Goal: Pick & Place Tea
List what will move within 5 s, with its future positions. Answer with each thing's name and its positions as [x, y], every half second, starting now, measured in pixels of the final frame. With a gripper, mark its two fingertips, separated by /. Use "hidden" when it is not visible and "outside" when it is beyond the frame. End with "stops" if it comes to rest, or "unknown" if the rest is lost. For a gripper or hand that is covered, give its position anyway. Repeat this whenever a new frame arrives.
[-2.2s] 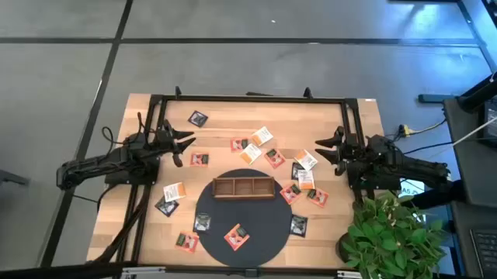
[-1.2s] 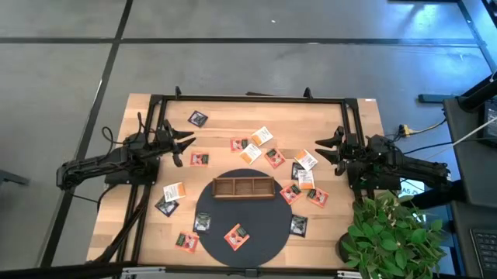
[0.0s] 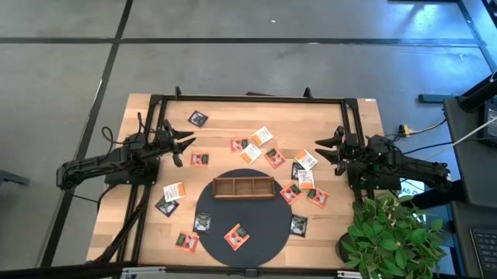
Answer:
robot's right gripper: [315, 149]/[315, 142] [315, 149]/[315, 142] [315, 149]/[315, 142] [315, 149]/[315, 142] [315, 149]/[315, 142] [315, 149]/[315, 142] [315, 149]/[315, 143] [312, 154]/[312, 149] [311, 150]/[312, 145] [307, 147]/[310, 143] [311, 155]/[316, 154]

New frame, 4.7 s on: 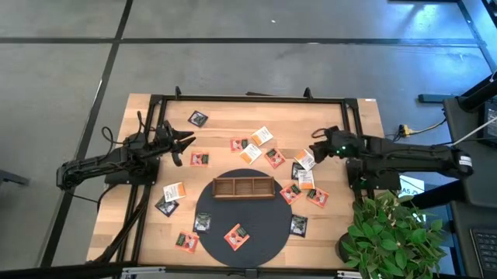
white and orange tea packet: [306, 160] [306, 160] [306, 160] [306, 160] [306, 160] [307, 160] [307, 159] [299, 157] [289, 153] stops
robot's left gripper: [194, 133]/[196, 138] [194, 133]/[196, 138] [194, 133]/[196, 138] [194, 133]/[196, 138] [194, 133]/[196, 138] [194, 133]/[196, 138] [194, 133]/[196, 138] [201, 142]/[201, 143] [227, 135]/[227, 135] [257, 133]/[257, 133] [267, 140]/[267, 143]
robot's right gripper: [310, 146]/[315, 144] [312, 159]/[318, 158] [315, 160]/[321, 159] [316, 161]/[323, 161] [312, 162]/[319, 162] [315, 163]/[319, 162] [317, 162]/[318, 162] [310, 156]/[310, 156] [299, 153]/[300, 153] stops

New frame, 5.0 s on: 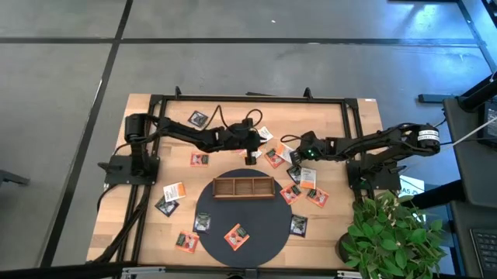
white and orange tea packet: [287, 153] [285, 152] [284, 152] [284, 152] [284, 152] [278, 153] [276, 153] [269, 150] [260, 146] [257, 139] [256, 132]
robot's left gripper: [267, 140]/[267, 143] [267, 142]/[267, 151] [271, 144]/[270, 153] [279, 149]/[276, 156] [279, 150]/[276, 157] [278, 149]/[276, 156] [277, 150]/[276, 153] [269, 137]/[269, 137] [257, 143]/[257, 144] [252, 132]/[252, 132] [252, 132]/[252, 133]
robot's right gripper: [297, 150]/[297, 150] [295, 149]/[296, 149] [294, 149]/[295, 149] [294, 149]/[294, 149] [291, 150]/[292, 150] [283, 155]/[283, 154] [282, 154]/[282, 154] [280, 148]/[280, 147] [276, 141]/[276, 141] [274, 145]/[275, 143] [271, 135]/[276, 133]

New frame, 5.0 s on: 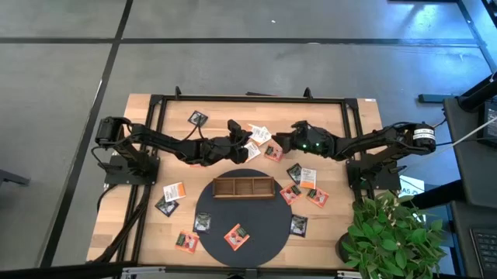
white and orange tea packet: [256, 132] [255, 127] [253, 123] [254, 124] [256, 125] [259, 132] [261, 157] [262, 180] stops
robot's left gripper: [252, 132]/[252, 133] [252, 129]/[252, 129] [250, 123]/[250, 123] [252, 126]/[252, 126] [253, 126]/[253, 128] [243, 133]/[244, 140] [234, 139]/[235, 147] [234, 141]/[235, 148] [234, 141]/[235, 148] [234, 141]/[235, 148] [237, 145]/[237, 152]
robot's right gripper: [271, 135]/[276, 133] [267, 131]/[270, 128] [260, 131]/[263, 127] [259, 127]/[260, 126] [260, 126]/[260, 126] [262, 132]/[262, 132] [262, 166]/[262, 166] [269, 175]/[269, 175] [269, 176]/[268, 173] [270, 169]/[270, 163] [296, 171]/[298, 166]

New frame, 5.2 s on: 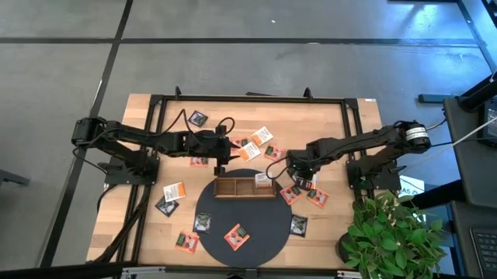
white and orange tea packet: [308, 178] hidden hidden [281, 148] [278, 146] stops
dark tea packet: [297, 174] [300, 174] [290, 150] [275, 139] [272, 136] stops
red tea packet: [274, 153] [274, 153] [274, 153] [263, 152] [259, 150] hidden hidden hidden hidden hidden hidden
robot's left gripper: [240, 148]/[240, 156] [240, 148]/[240, 156] [243, 145]/[242, 153] [252, 141]/[252, 148] [260, 142]/[260, 148] [268, 141]/[268, 147] stops
robot's right gripper: [303, 176]/[304, 171] [306, 179]/[307, 175] [292, 158]/[296, 155] [279, 147]/[282, 145] [273, 142]/[277, 140] [273, 135]/[276, 132] [279, 140]/[282, 137] [279, 142]/[289, 138] [277, 142]/[284, 139] [280, 142]/[282, 141] [281, 141]/[281, 140]

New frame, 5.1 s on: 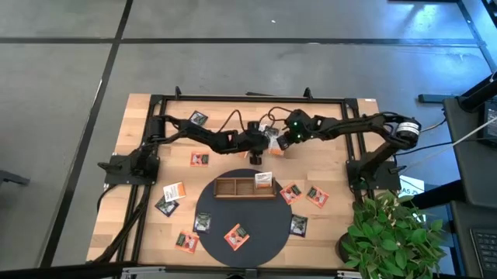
white and orange tea packet: [276, 146] [273, 136] [265, 161] [262, 180] stops
robot's left gripper: [269, 137]/[269, 143] [255, 132]/[255, 139] [242, 124]/[242, 131] [242, 124]/[242, 131] [242, 124]/[242, 131] [245, 130]/[246, 137] [260, 130]/[261, 136] [267, 133]/[268, 139] [267, 134]/[269, 140] stops
robot's right gripper: [281, 137]/[281, 137] [275, 133]/[275, 133] [266, 162]/[266, 162] [265, 175]/[265, 175] [265, 176]/[266, 173] [268, 161]/[271, 154] [273, 135]/[277, 131] [280, 126]/[285, 123] [275, 127]/[279, 125] [274, 129]/[279, 127] [275, 131]/[280, 129]

